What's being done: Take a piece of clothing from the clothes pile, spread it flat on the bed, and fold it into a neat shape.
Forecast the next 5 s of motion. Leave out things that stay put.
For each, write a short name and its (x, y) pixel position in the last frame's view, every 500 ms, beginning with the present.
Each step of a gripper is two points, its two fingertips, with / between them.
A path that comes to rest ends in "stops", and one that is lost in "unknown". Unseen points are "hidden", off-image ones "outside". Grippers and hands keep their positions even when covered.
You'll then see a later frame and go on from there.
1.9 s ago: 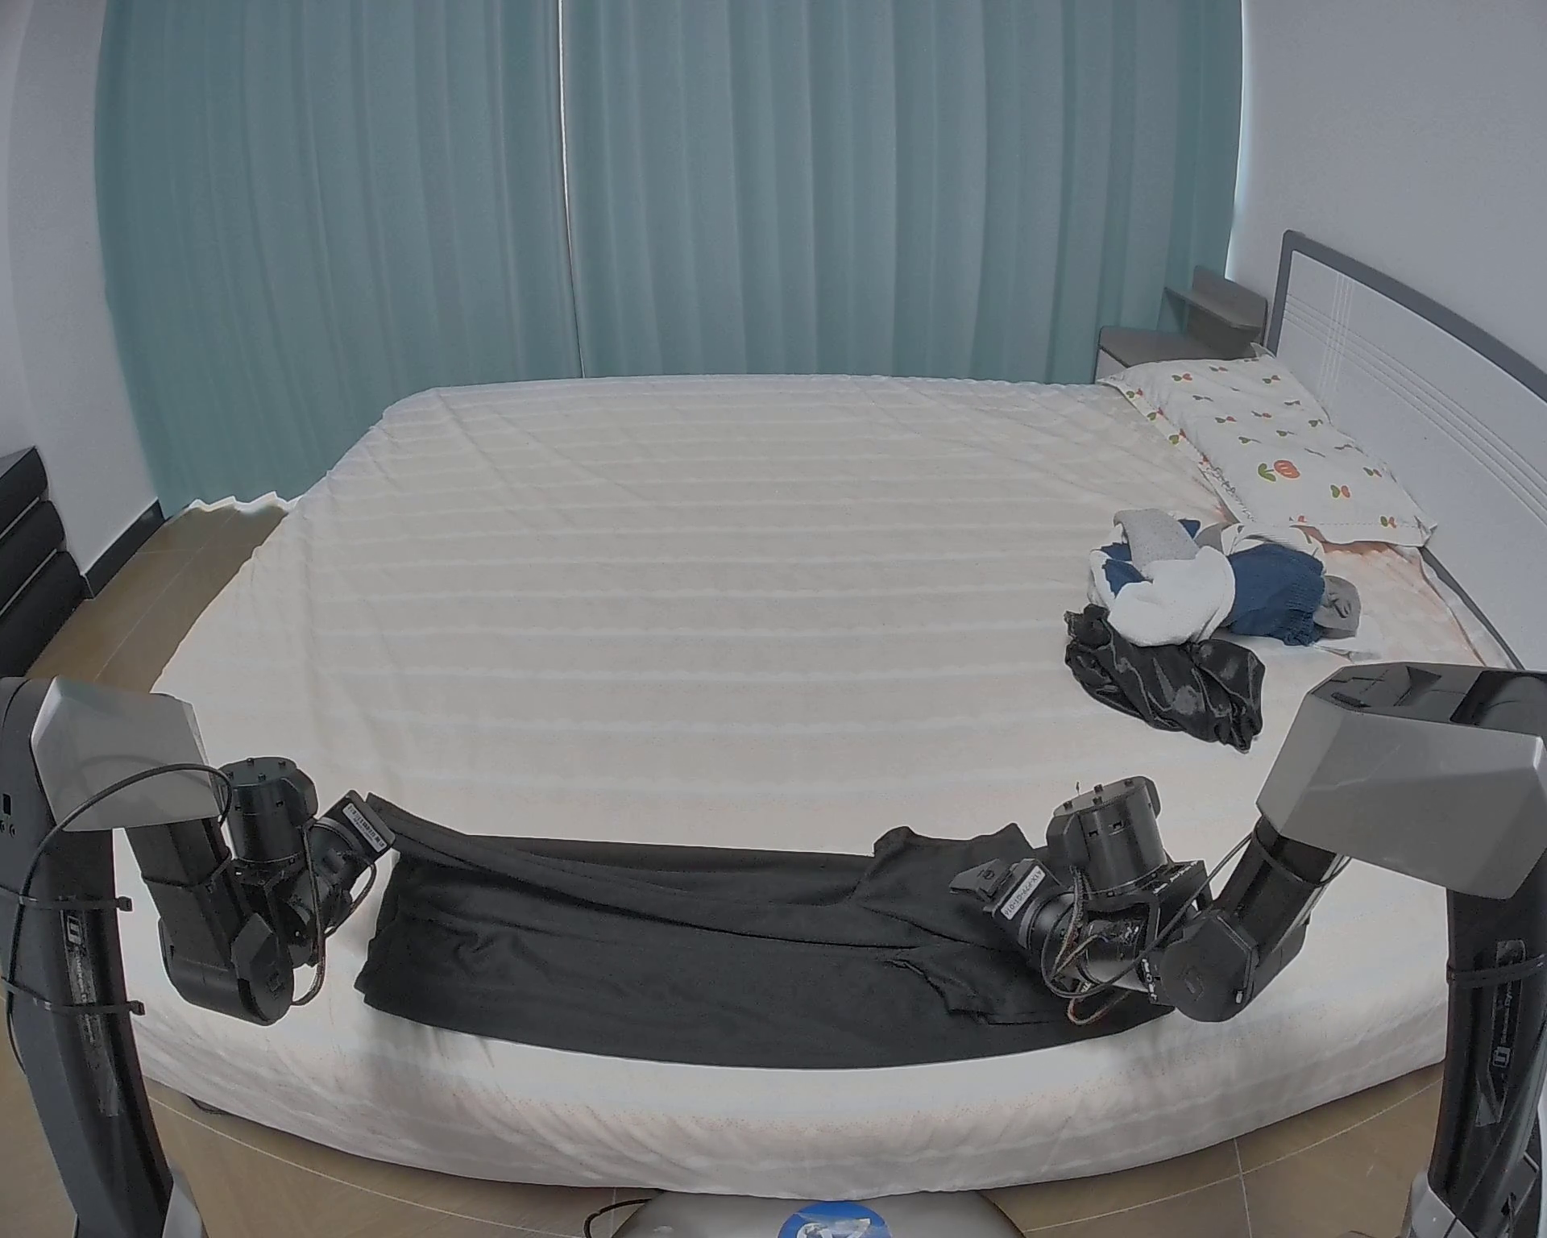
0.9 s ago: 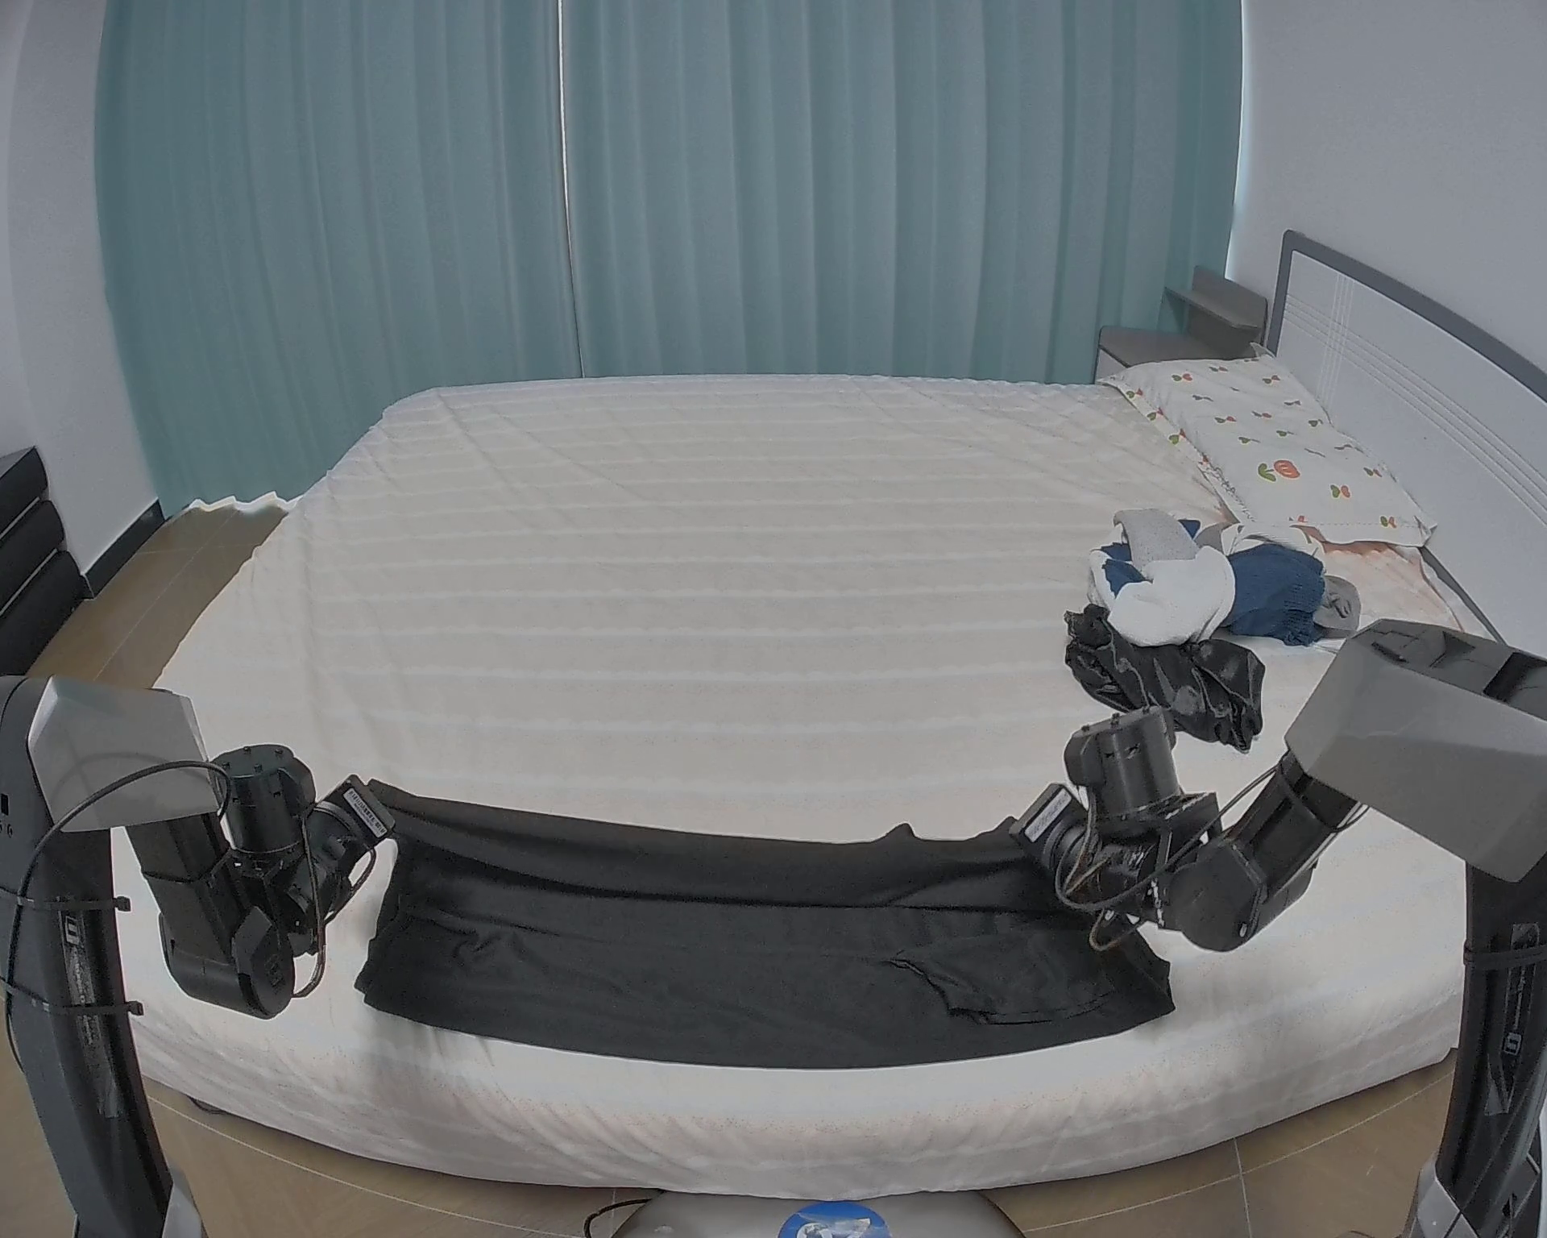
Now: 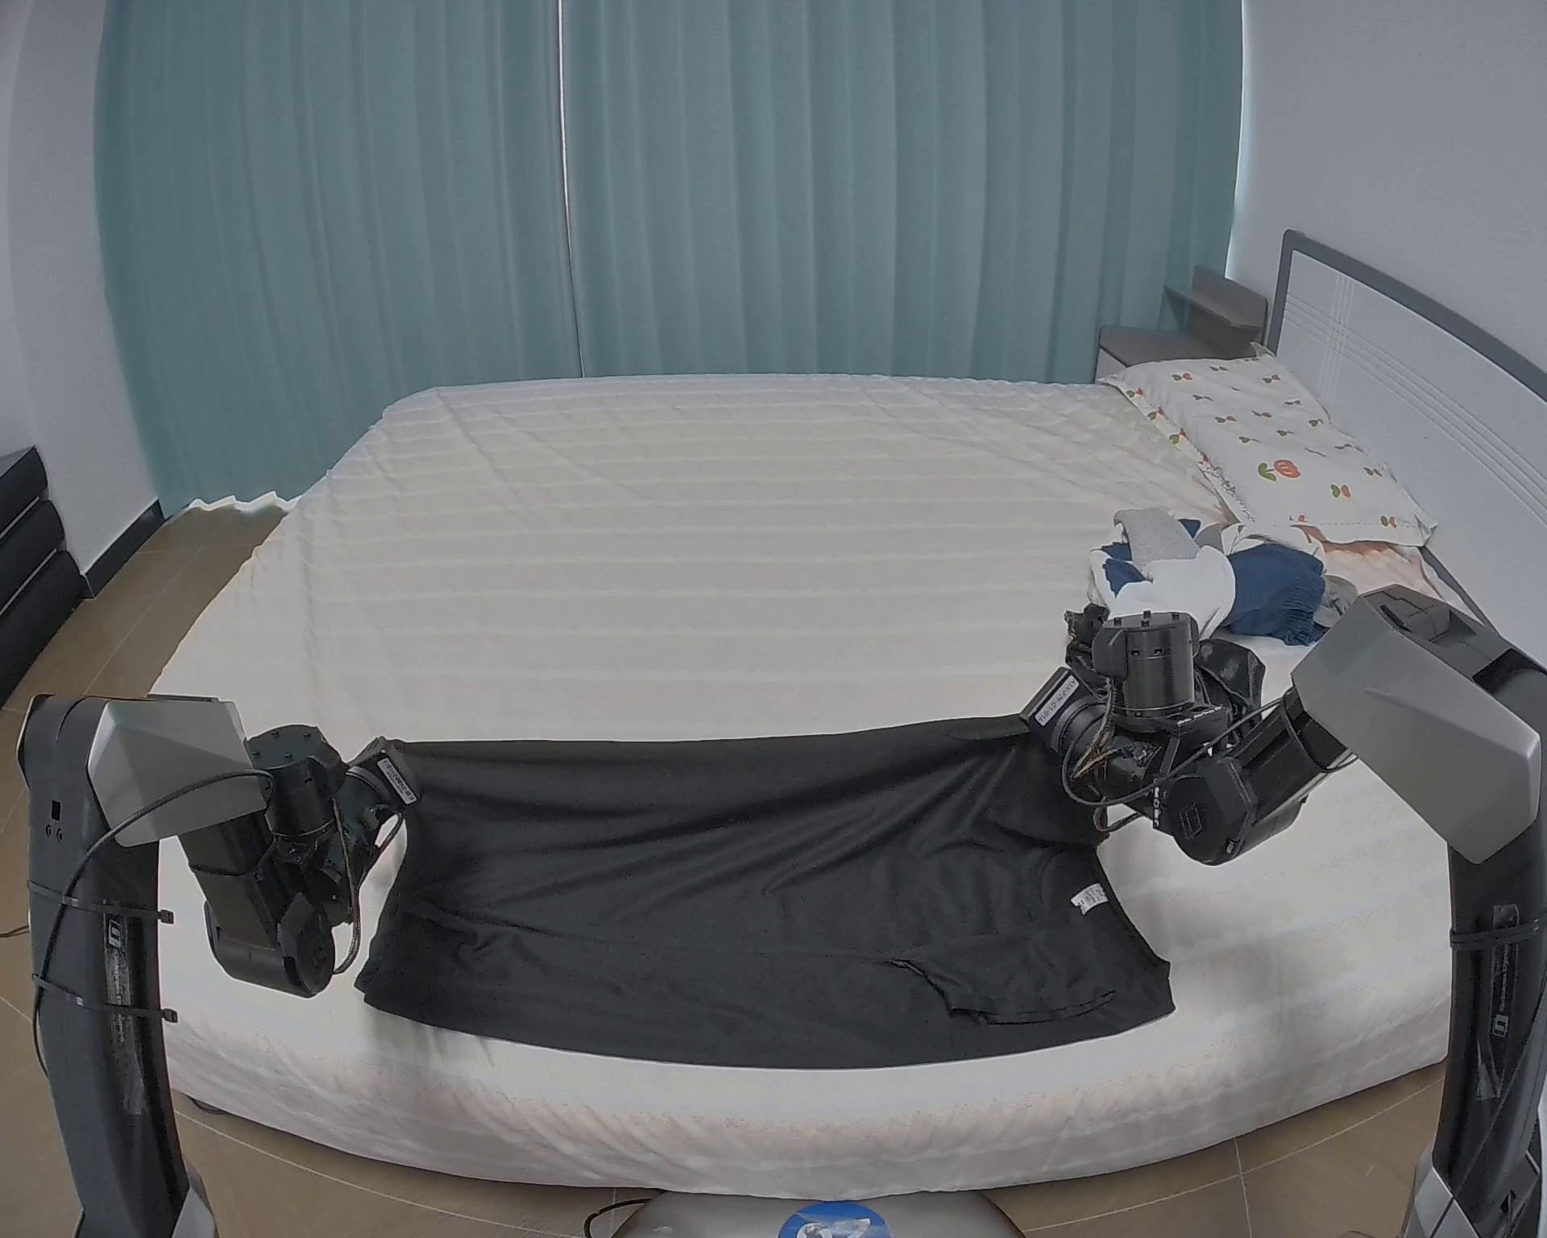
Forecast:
black T-shirt: (759, 895) (759, 897) (760, 908) (762, 938) stops
robot's left gripper: (379, 745)/(383, 743) (367, 737)/(372, 734) (372, 755)/(376, 753) (388, 841)/(393, 841) (385, 905)/(406, 905) (321, 910)/(411, 900) (331, 825)/(401, 779) (417, 814)/(484, 765) (426, 840)/(495, 793) (423, 850)/(492, 803) (416, 836)/(486, 789)
robot's right gripper: (1048, 705)/(1052, 709) (1039, 693)/(1043, 696) (1053, 738)/(1057, 740) (1060, 851)/(1065, 853) (1049, 919)/(1054, 920) (1031, 878)/(1117, 896) (1066, 796)/(1125, 853) (1051, 787)/(1097, 851) (1048, 802)/(1094, 864) (1046, 812)/(1093, 872) (1043, 816)/(1090, 876)

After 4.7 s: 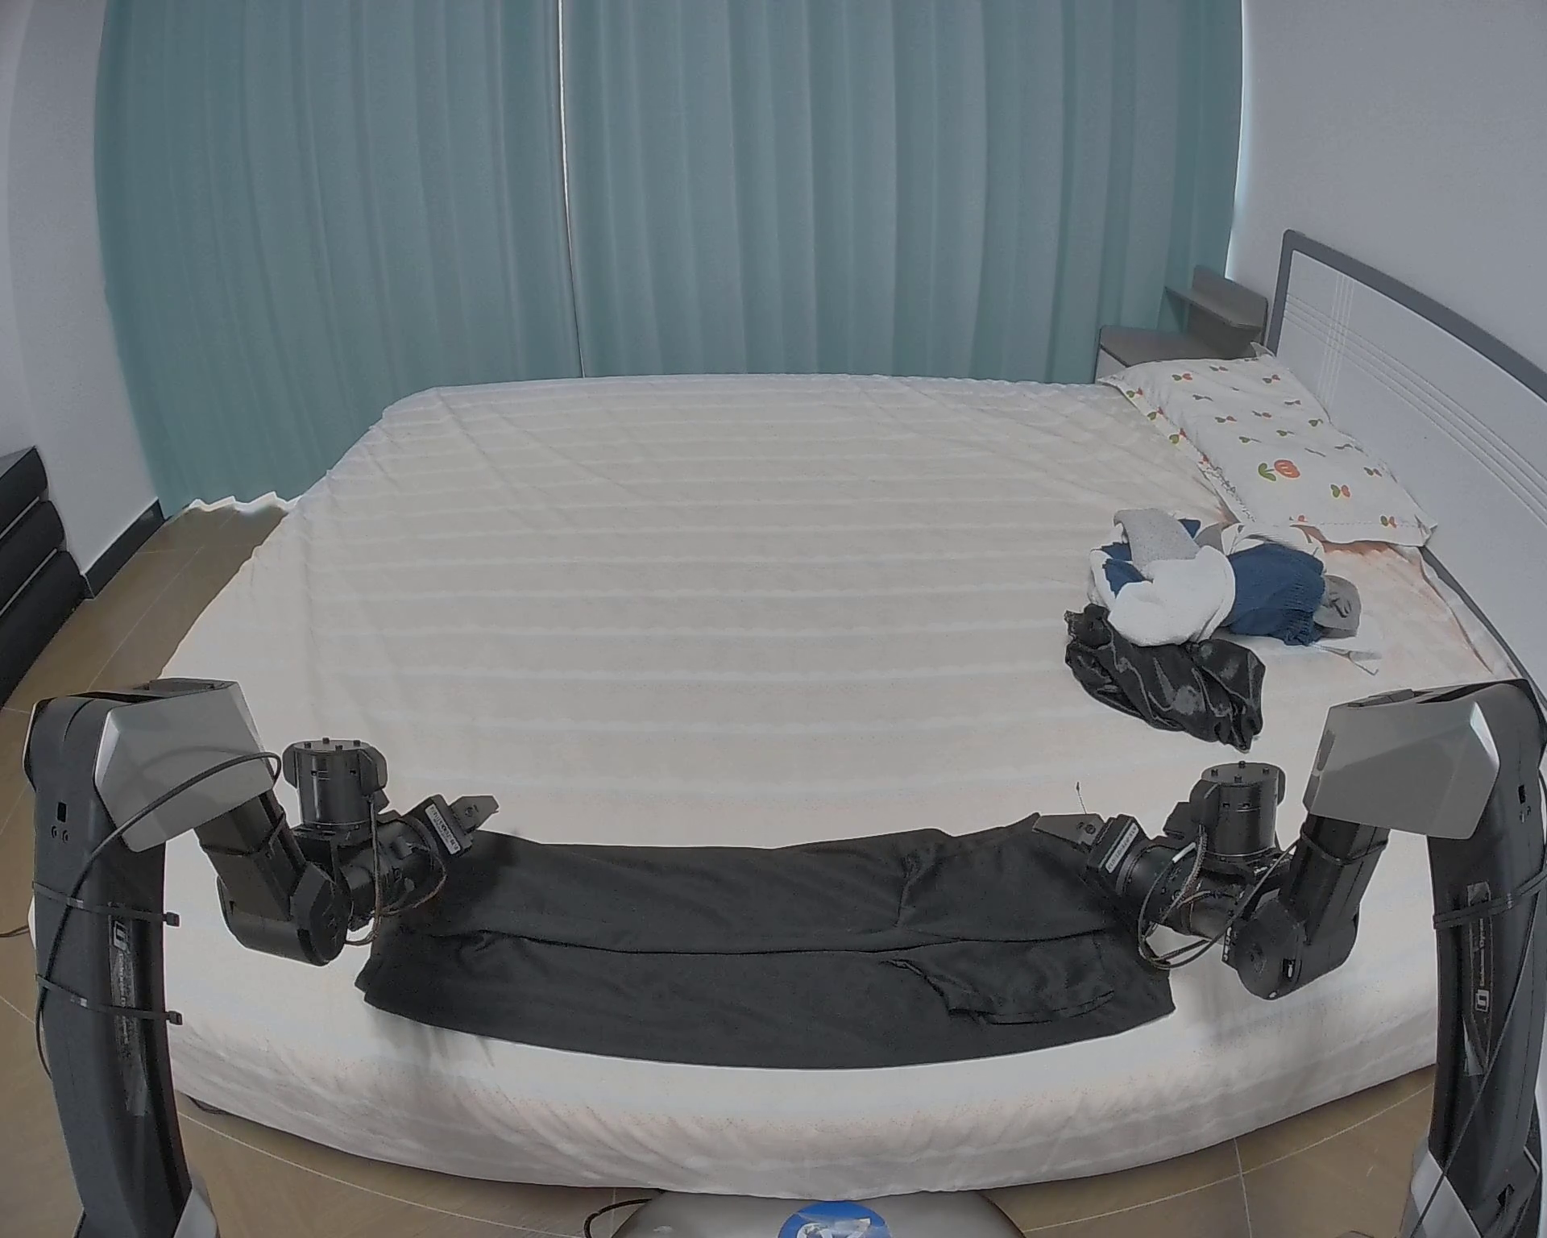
robot's left gripper: (424, 850)/(493, 803) (416, 840)/(486, 793) (436, 821)/(439, 819) (417, 817)/(421, 815) (416, 818)/(420, 816) (411, 820)/(415, 818) (402, 830)/(420, 816) (382, 835)/(447, 785) (399, 865)/(476, 848) (413, 886)/(473, 878) (434, 880)/(440, 879)
robot's right gripper: (1043, 815)/(1091, 875) (1043, 816)/(1090, 876) (1048, 807)/(1094, 868) (1069, 786)/(1113, 847) (1063, 793)/(1098, 840) (1094, 799)/(1096, 802) (1092, 790)/(1104, 807) (1079, 781)/(1123, 842) stops

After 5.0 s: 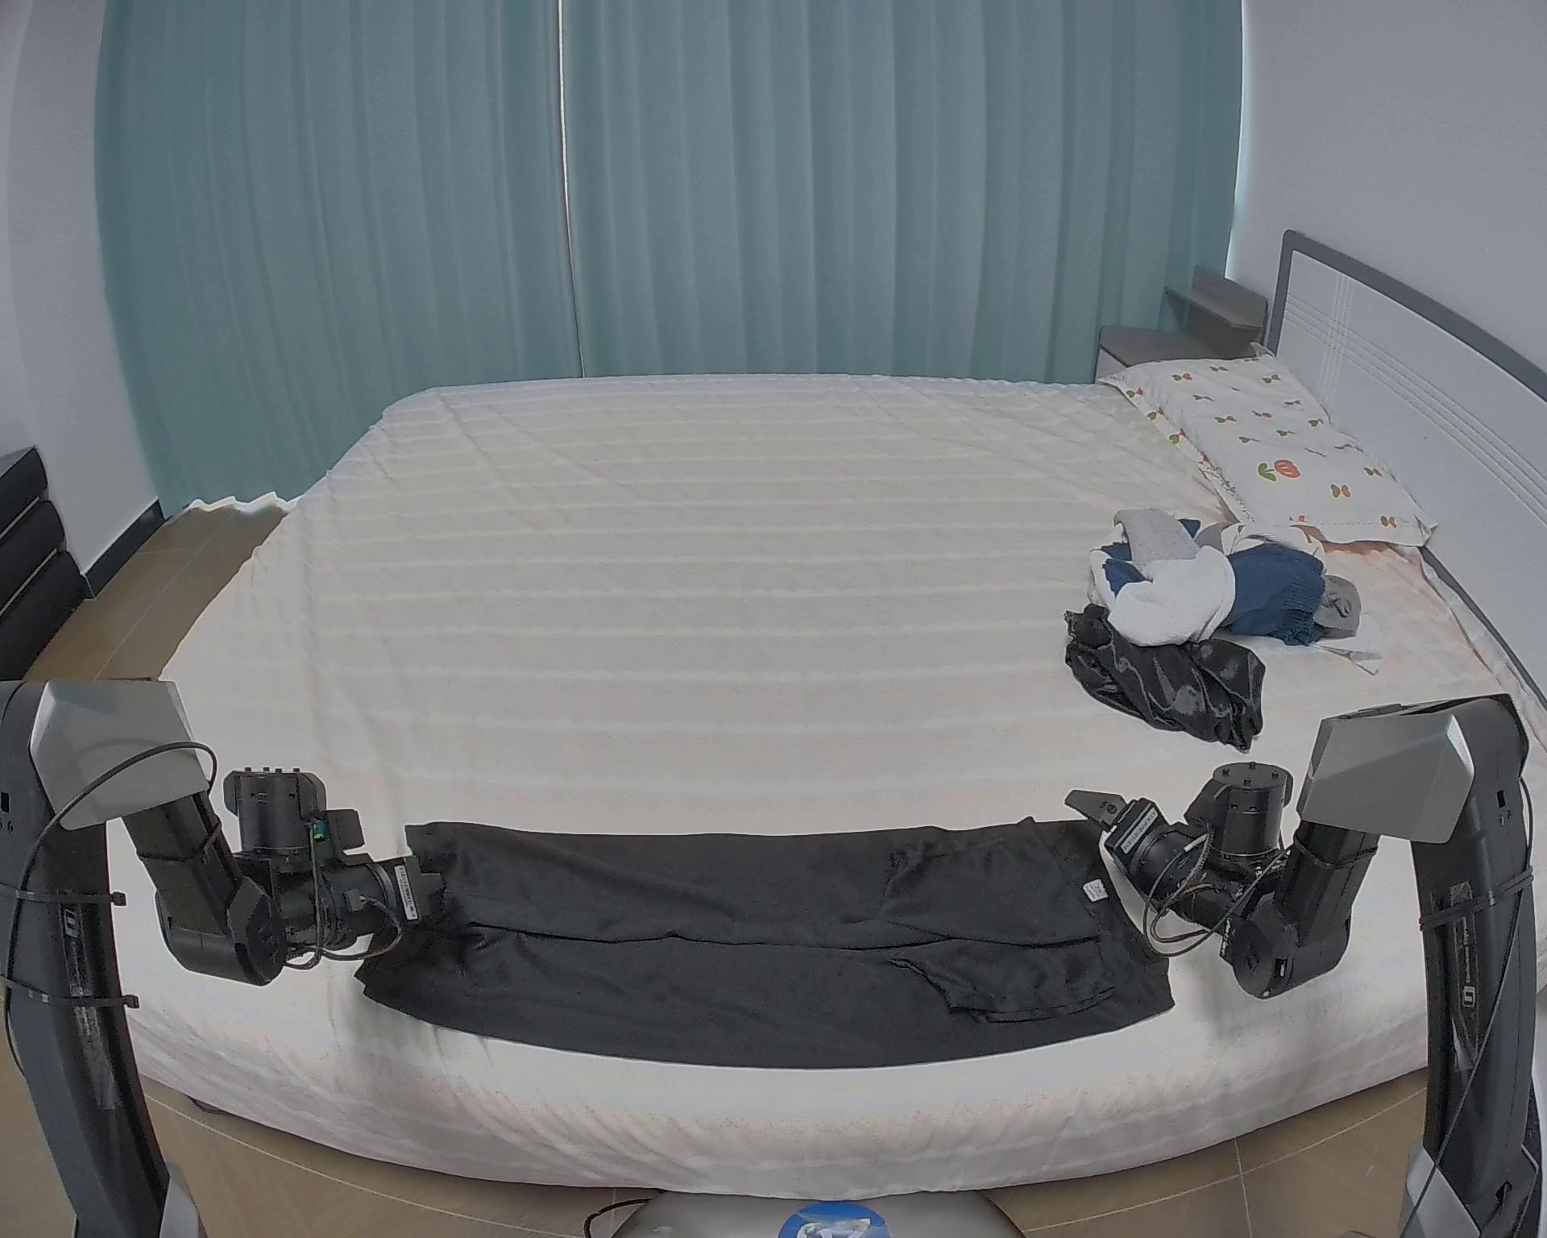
black T-shirt: (766, 938) (764, 938) (764, 919) (766, 899) (749, 896) (700, 897) (642, 897) (590, 900) (580, 914) (581, 914) (598, 915)
robot's left gripper: (434, 880)/(440, 879) (427, 858)/(433, 856) (426, 851)/(432, 850) (443, 820)/(448, 818) (464, 821)/(471, 819) (533, 801)/(540, 799) (602, 783)/(610, 780) (664, 792)/(672, 790) (634, 823)/(736, 777) (566, 798)/(657, 733) (485, 811)/(547, 726)

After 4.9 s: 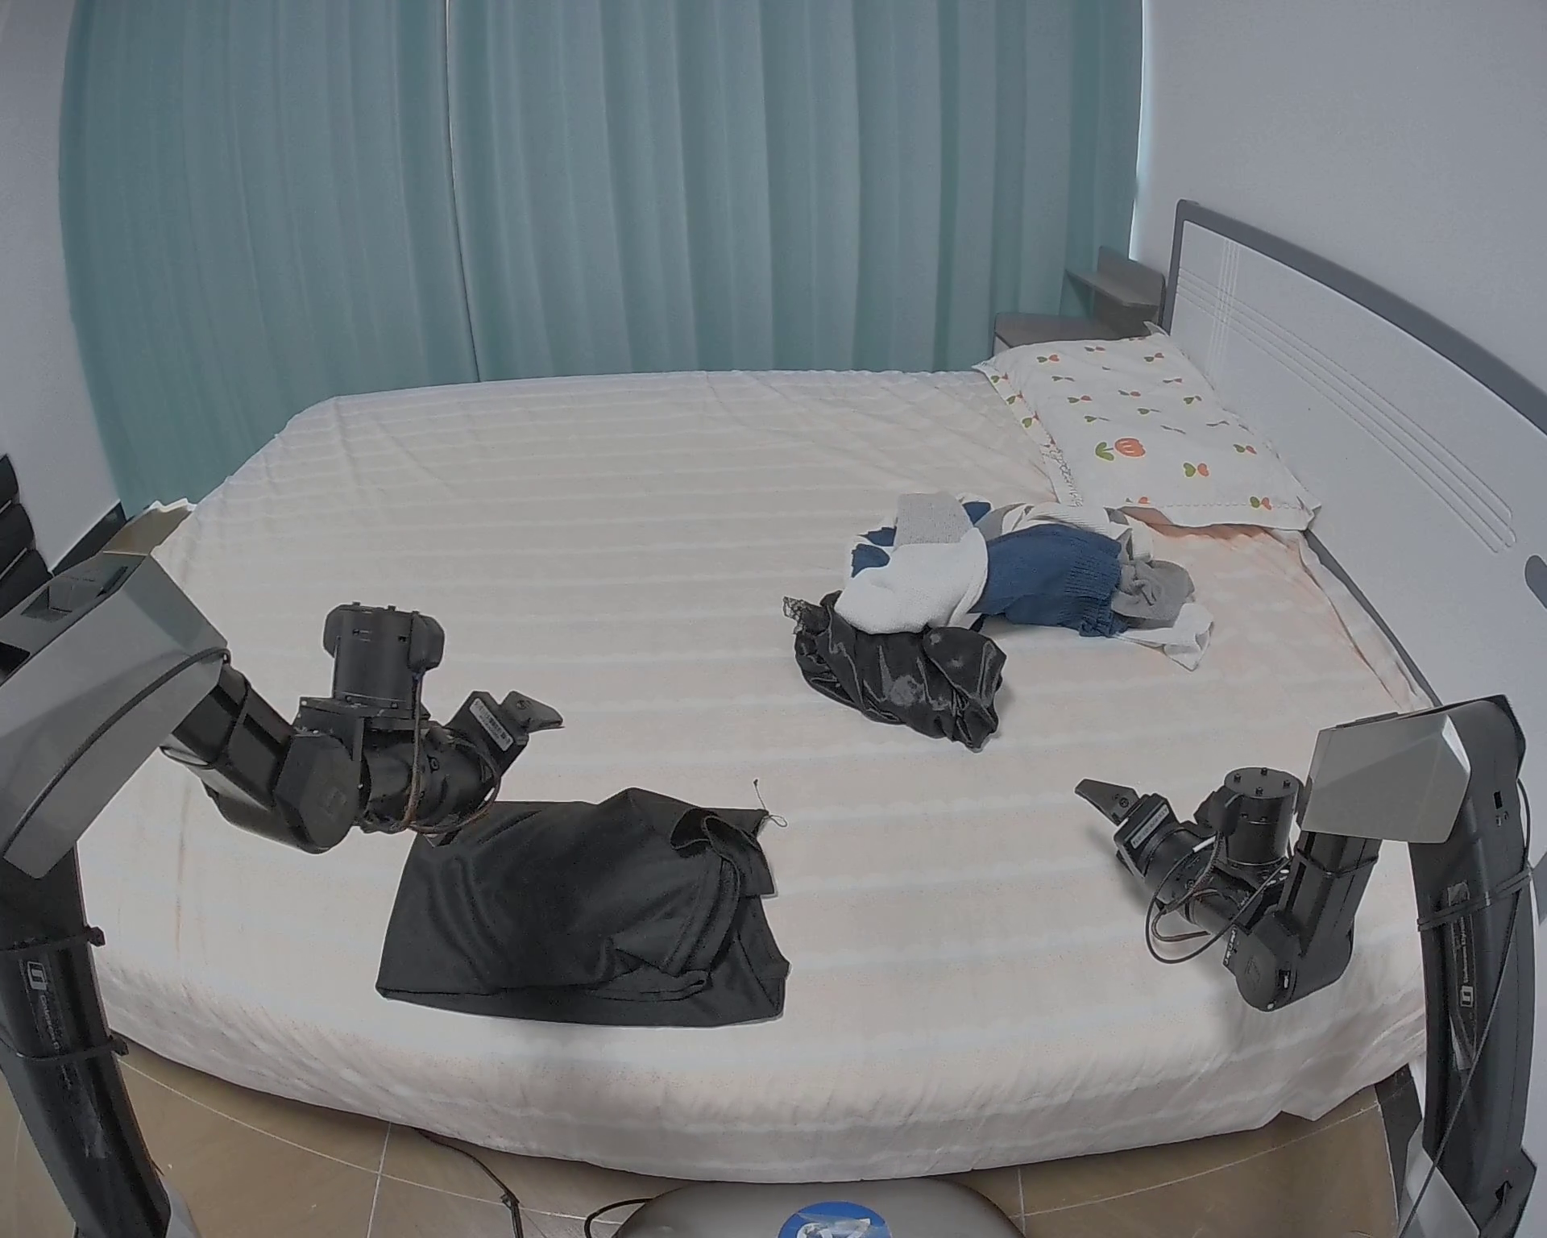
black T-shirt: (585, 914) (658, 917) (761, 920) (819, 933) (819, 961) stops
robot's left gripper: (495, 805)/(563, 723) (450, 831)/(500, 743) (437, 841)/(485, 752) (442, 853)/(487, 764) stops
robot's right gripper: (1088, 778)/(1125, 842) (1088, 779)/(1125, 844) (1088, 779)/(1125, 843) (1088, 779)/(1125, 843) (1035, 781)/(1085, 838) (924, 838)/(1002, 869) (921, 857)/(947, 864) (987, 809)/(991, 811) (965, 791)/(1018, 818) (969, 857)/(1043, 891) (907, 960)/(990, 975)

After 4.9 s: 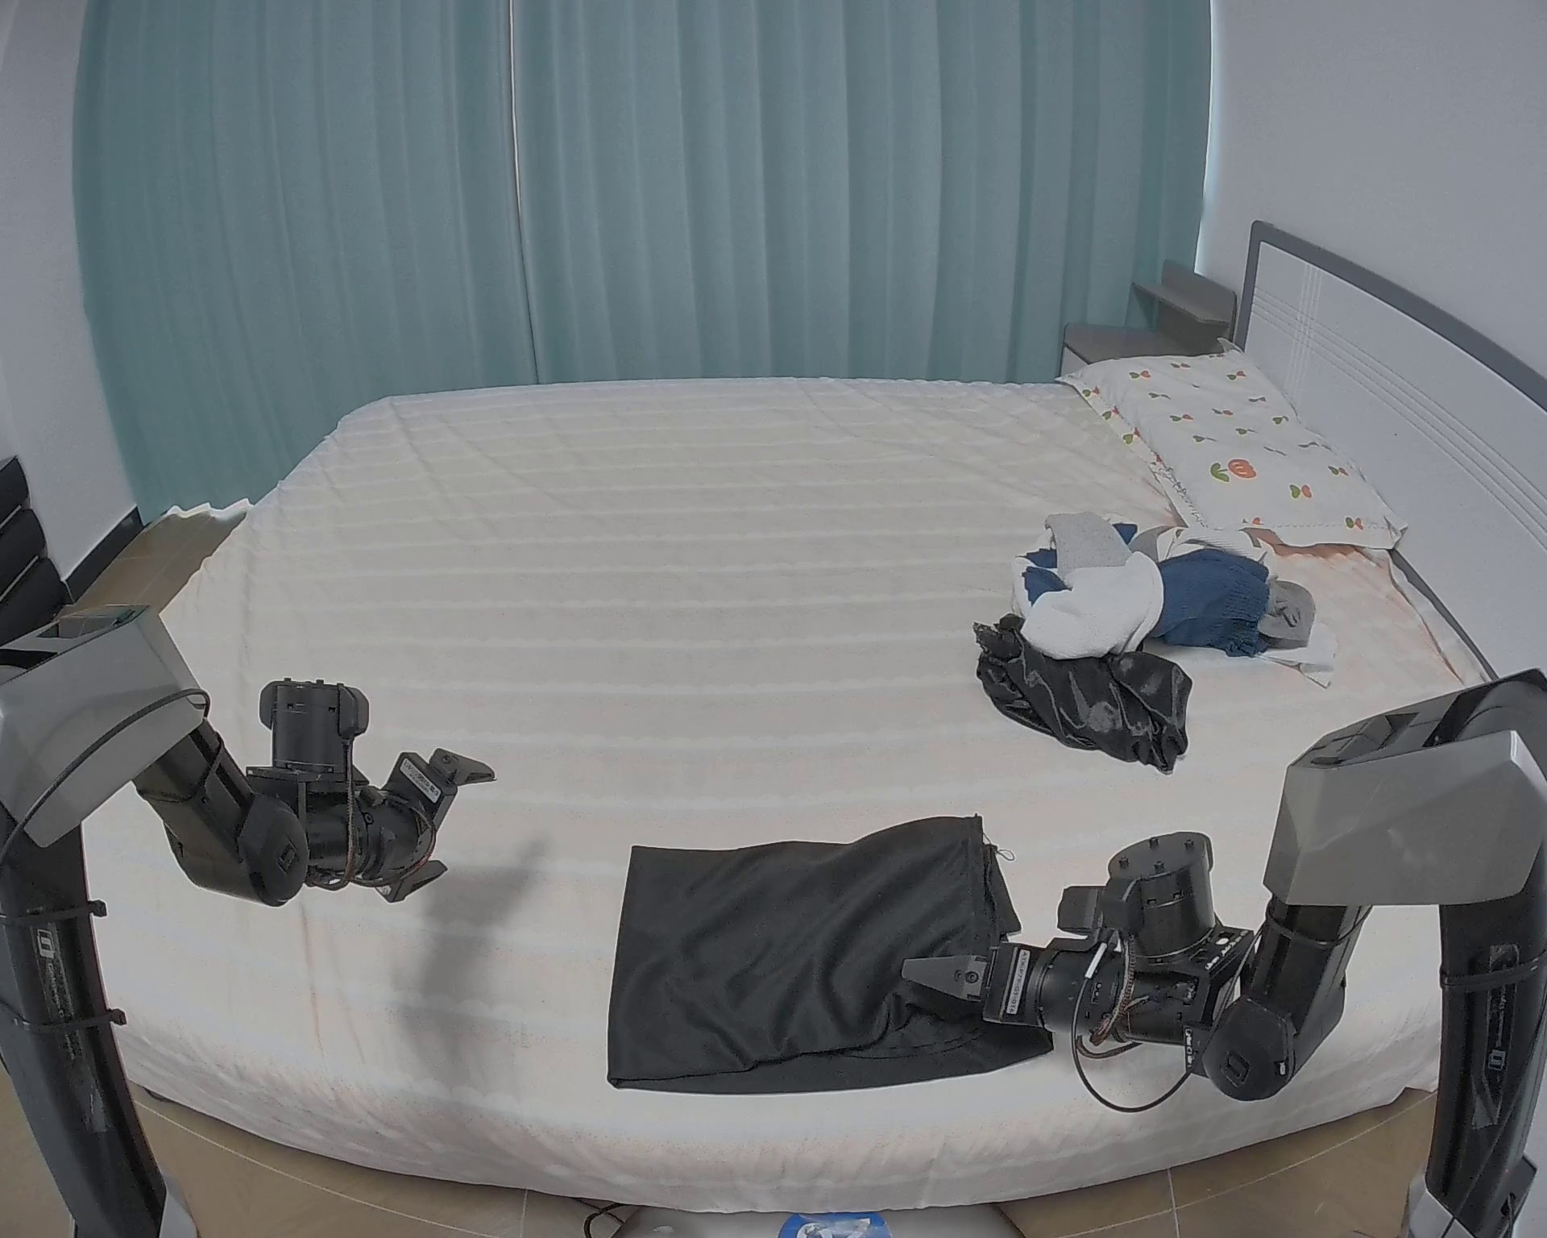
robot's right gripper: (911, 956)/(993, 970) (892, 959)/(973, 972) (963, 970)/(968, 971) (1018, 990)/(1023, 990) (999, 996)/(1058, 1000) (981, 825)/(1053, 864) (956, 799)/(1014, 855) (990, 820)/(993, 823) (1012, 813)/(1015, 816) (1014, 824)/(1017, 827) (1003, 811)/(1041, 850)

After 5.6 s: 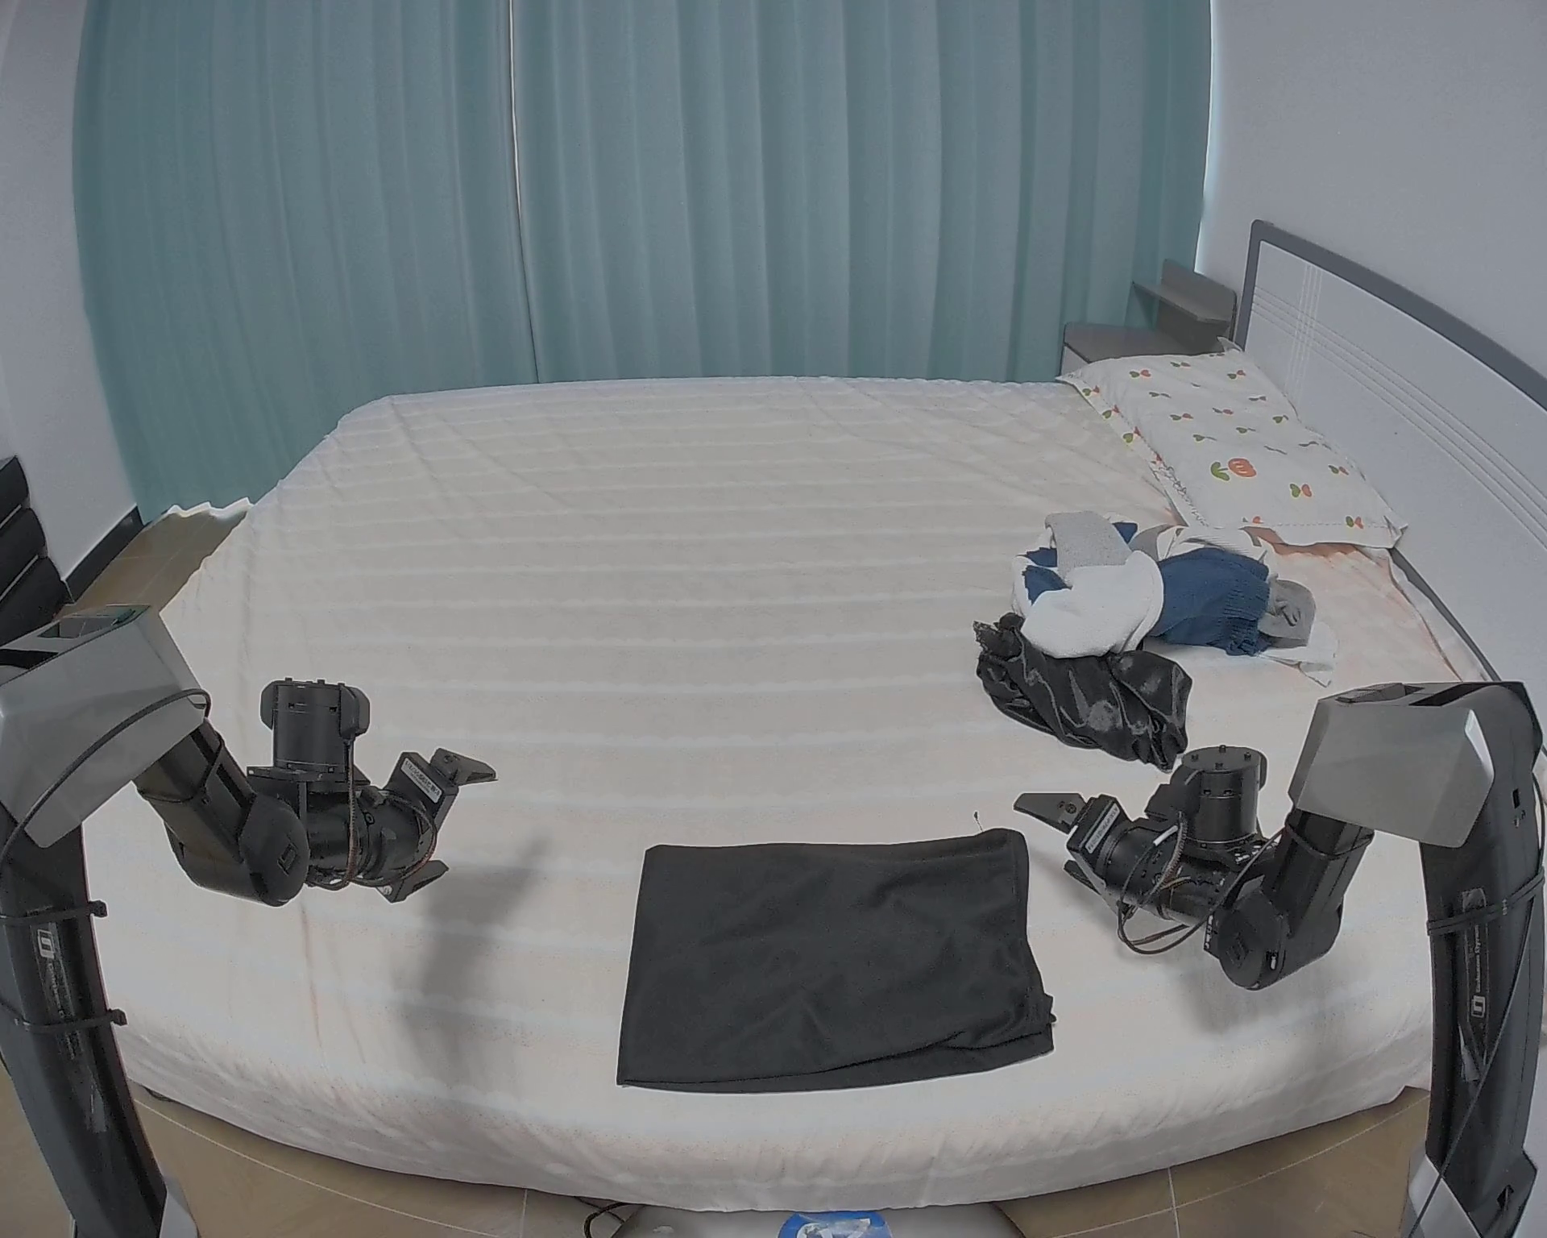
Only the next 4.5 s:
black T-shirt: (834, 962) (832, 919) (832, 909) (832, 909) (832, 909) (832, 909) (820, 909) (755, 910) (678, 914) (674, 924)
robot's left gripper: (446, 863)/(493, 775) (446, 864)/(492, 776) (446, 864)/(492, 776) (446, 863)/(492, 776) (446, 863)/(492, 775) (446, 863)/(492, 775) (447, 859)/(494, 771) (449, 857)/(497, 770) (476, 877)/(550, 819) (476, 895)/(556, 846)
robot's right gripper: (1024, 793)/(1070, 856) (1000, 858)/(1052, 901) (977, 922)/(1026, 941) (1022, 952)/(1025, 953) (1026, 949)/(1043, 954) (1032, 863)/(1089, 900) (1070, 786)/(1108, 852) stops

